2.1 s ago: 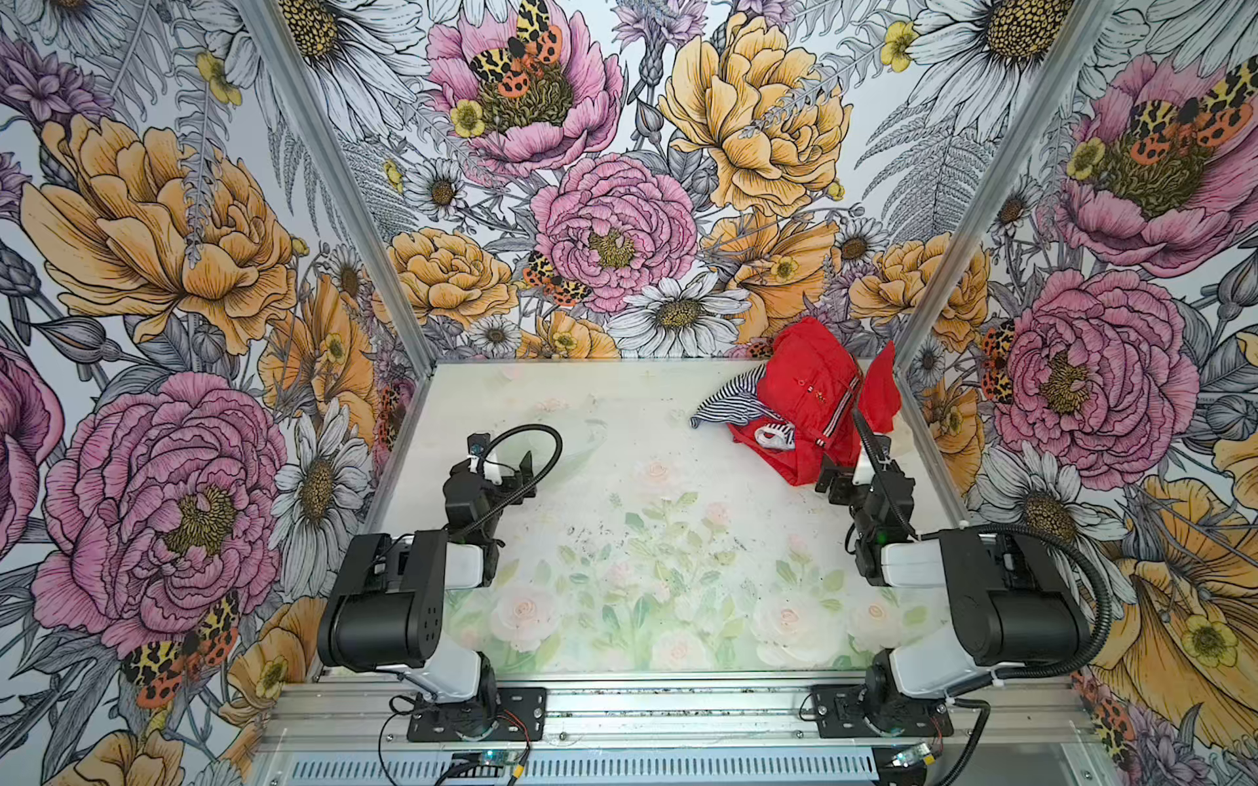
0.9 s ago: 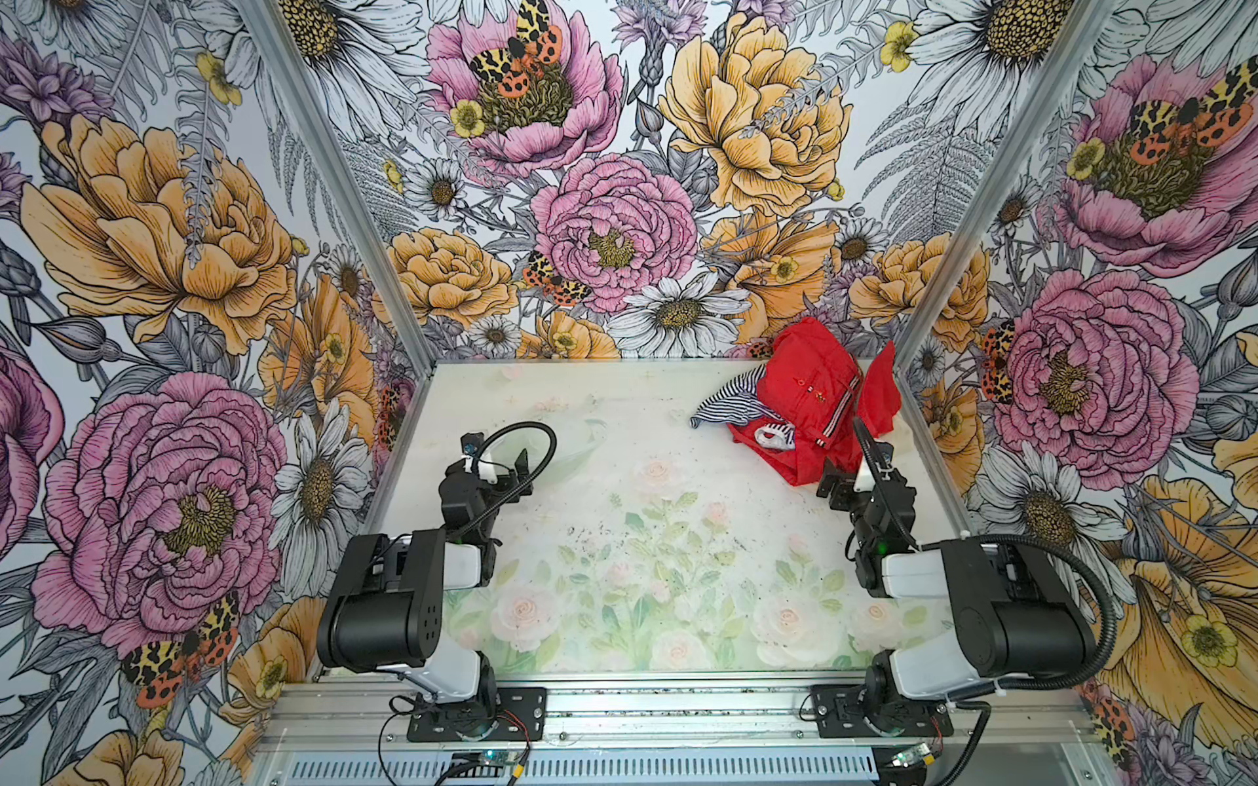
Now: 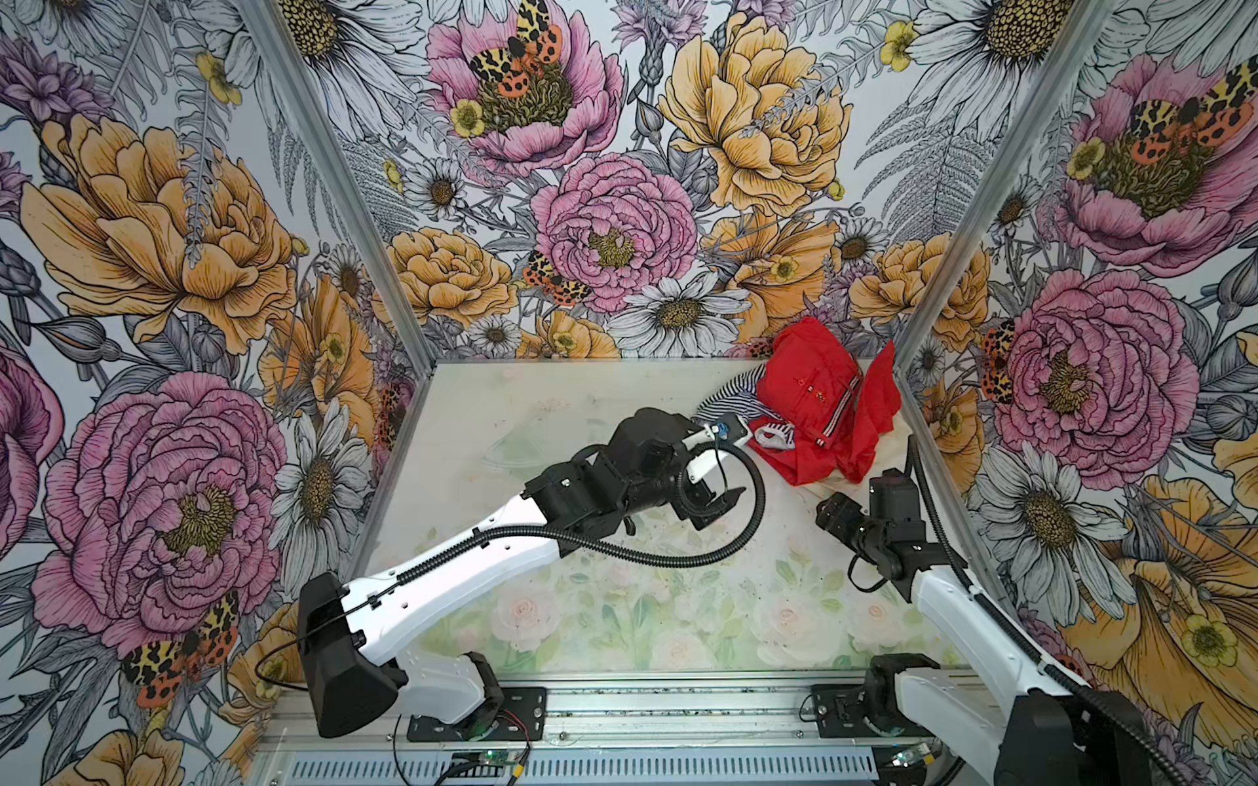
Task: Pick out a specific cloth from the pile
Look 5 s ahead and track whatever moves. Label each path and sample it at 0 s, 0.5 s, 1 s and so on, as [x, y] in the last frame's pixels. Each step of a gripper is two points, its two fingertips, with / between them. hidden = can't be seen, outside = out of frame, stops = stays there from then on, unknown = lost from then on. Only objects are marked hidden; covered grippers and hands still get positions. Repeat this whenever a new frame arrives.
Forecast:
beige cloth: [857, 432] [857, 432] [857, 432] [857, 432] [857, 432] [853, 358] [826, 275] [702, 320] [580, 359] [558, 437] [549, 460]
red cloth: [818, 405] [818, 405] [818, 405] [818, 405] [818, 405] [797, 395] [769, 410] [784, 424] [798, 421] stops
navy and white striped cloth: [741, 401] [741, 401] [741, 401] [741, 401] [741, 401] [733, 410] [719, 425] stops
left gripper: [714, 432]/[747, 489] [715, 493]/[731, 564] [714, 481]/[729, 552] [714, 481]/[729, 552] [714, 481]/[729, 552] [690, 455]/[716, 521] [628, 413]/[679, 467] [522, 406]/[595, 443] [458, 434]/[538, 457] [471, 445]/[543, 464] [502, 479]/[562, 491]
right gripper: [820, 511]/[845, 497] [828, 503]/[853, 483] [830, 495]/[853, 477] [830, 489]/[853, 471] [836, 476]/[848, 466] [868, 313]/[878, 306] [862, 109]/[872, 103] [692, 143]/[702, 137] [589, 207]/[599, 206] [585, 388]/[598, 411] [627, 479]/[645, 517]

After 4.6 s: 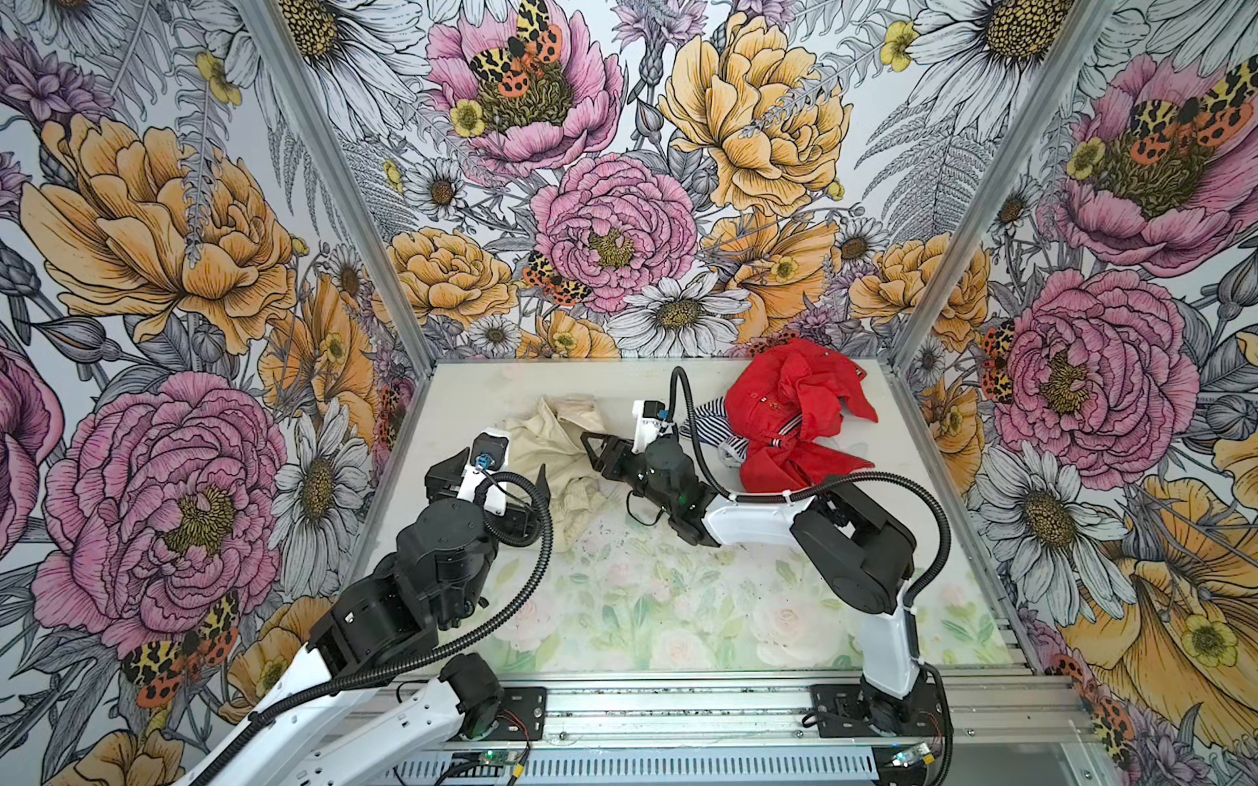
beige cloth: [552, 458] [548, 461] [546, 465] [546, 470] [541, 454] [500, 415] [484, 375] [466, 364] [450, 349] [455, 358] [463, 374]
left gripper: [474, 448]/[544, 466] [512, 491]/[568, 500] [521, 505]/[569, 508] [520, 505]/[553, 505] [514, 439]/[525, 439] [470, 340]/[482, 340] [454, 295]/[466, 295] [449, 288]/[461, 288] [443, 276]/[455, 276] [452, 285]/[464, 285] [462, 303]/[474, 303]
right gripper: [584, 436]/[598, 466] [643, 495]/[662, 535] [654, 537]/[677, 579] [643, 567]/[669, 609] [643, 551]/[669, 596] [646, 531]/[672, 580] [653, 527]/[680, 576] [654, 529]/[680, 577] [655, 531]/[680, 578] [660, 538]/[685, 584] [663, 542]/[688, 588]

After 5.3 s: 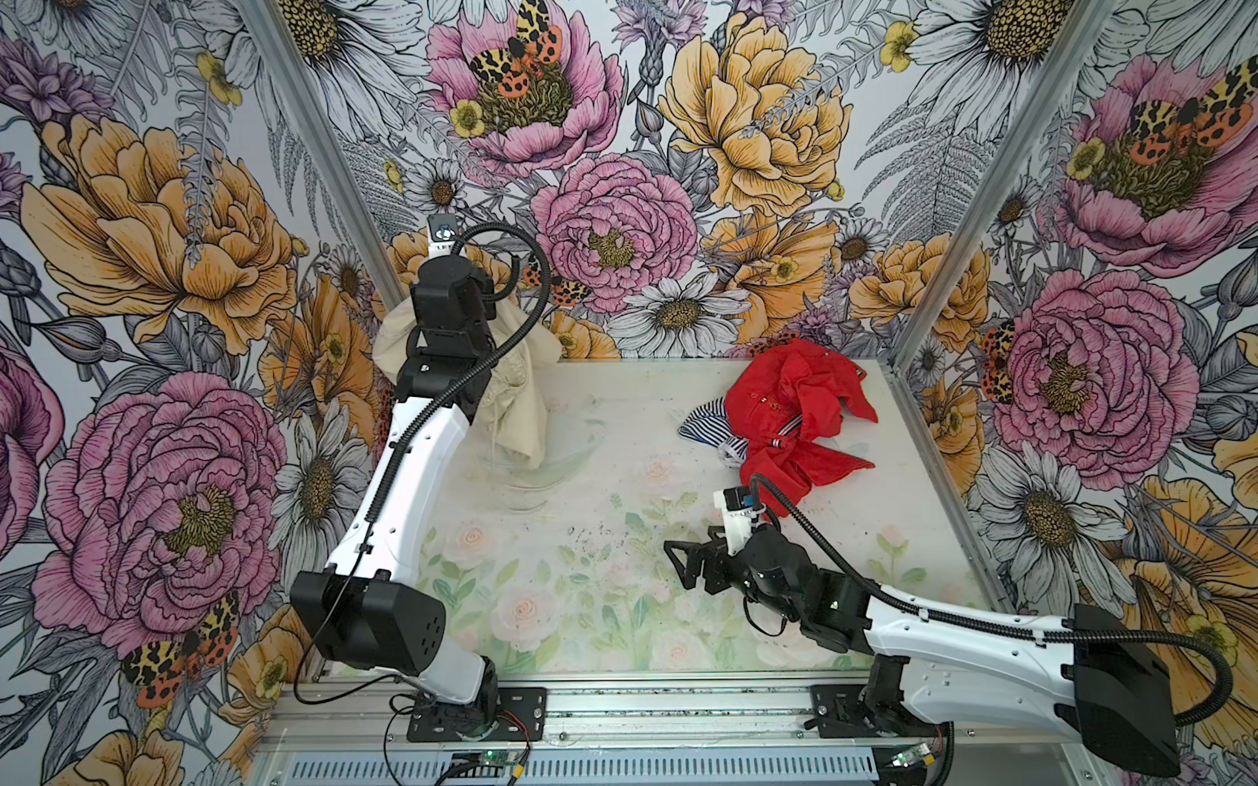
beige cloth: [468, 365] [472, 324] [527, 448] [539, 460] [539, 462] [532, 458] [521, 450] [521, 450] [521, 451] stops
left gripper: [462, 295]/[474, 295] [468, 261]/[480, 261] [509, 409]/[521, 409] [531, 445]/[547, 446] [515, 450]/[548, 454] [552, 376]/[593, 383] [592, 417]/[623, 428] [592, 417]/[622, 428] [592, 415]/[602, 421] [516, 398]/[529, 400] [479, 475]/[501, 475]
right gripper: [662, 542]/[688, 588] [664, 540]/[688, 586] [664, 542]/[688, 588] [658, 546]/[683, 591] [657, 546]/[680, 591] [661, 536]/[684, 582] [674, 536]/[696, 581] [683, 533]/[704, 578] [694, 535]/[716, 580] stops

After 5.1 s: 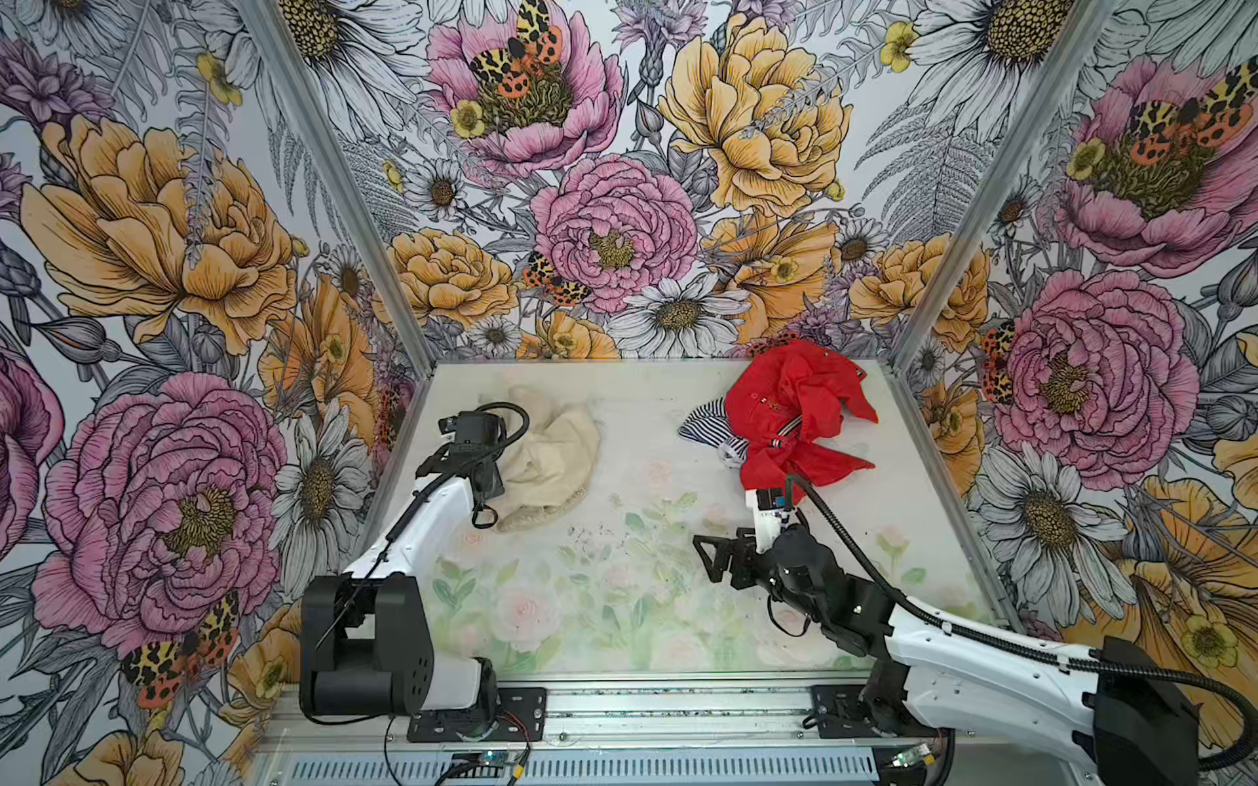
beige cloth: [527, 458] [534, 450] [555, 422] [558, 419] [555, 418] [540, 416] [515, 413] stops
left gripper: [474, 485]/[497, 485] [512, 487]/[530, 489] [520, 432]/[539, 431] [517, 408]/[552, 406] [547, 421]/[574, 419] [538, 423]/[562, 421] [513, 415]/[544, 411] [478, 413]/[523, 409] [442, 503]/[523, 489] [444, 484]/[503, 468] [461, 478]/[518, 468]
right gripper: [692, 536]/[714, 582] [686, 535]/[708, 578] [689, 530]/[710, 576] [693, 529]/[715, 575] [697, 529]/[719, 574] [696, 530]/[718, 575] [698, 525]/[719, 572] [729, 513]/[747, 566] [833, 485]/[828, 531] [856, 490]/[842, 525] [857, 497]/[850, 522]

